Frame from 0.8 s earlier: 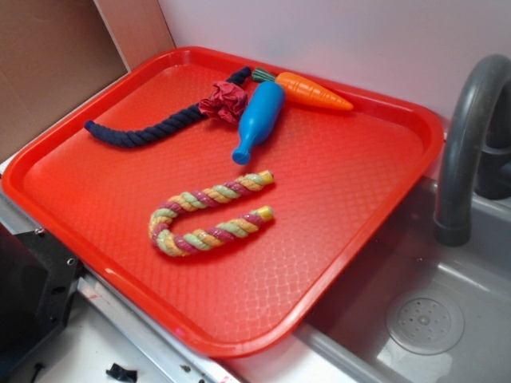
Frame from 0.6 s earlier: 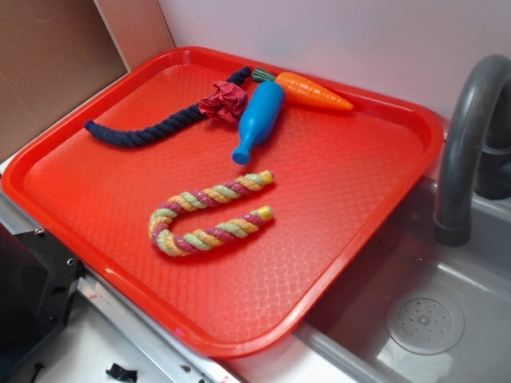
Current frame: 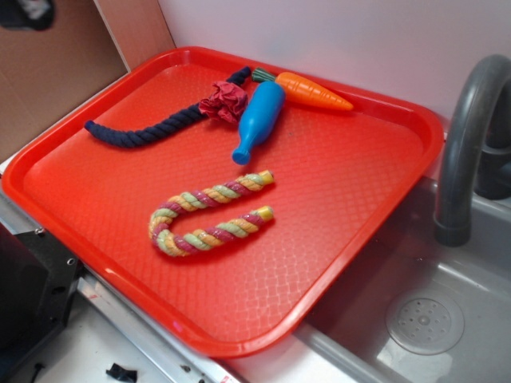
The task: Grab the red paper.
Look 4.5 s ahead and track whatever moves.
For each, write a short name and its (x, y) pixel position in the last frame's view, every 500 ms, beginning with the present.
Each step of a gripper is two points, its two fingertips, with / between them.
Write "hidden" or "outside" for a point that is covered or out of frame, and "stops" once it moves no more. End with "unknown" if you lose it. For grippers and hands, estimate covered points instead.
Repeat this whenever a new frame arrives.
crumpled red paper: (224, 102) (224, 102) (224, 102) (224, 102) (226, 103) (233, 103) (243, 103) (234, 108) (194, 88) (109, 29)
robot's right gripper: outside/(40, 16) (67, 66)/(134, 38) (145, 87)/(195, 46) (188, 98)/(229, 57) (203, 110)/(242, 72) (217, 117)/(258, 81) (234, 120)/(273, 89) (238, 118)/(268, 95) (203, 100)/(235, 87) (124, 22)/(153, 16)

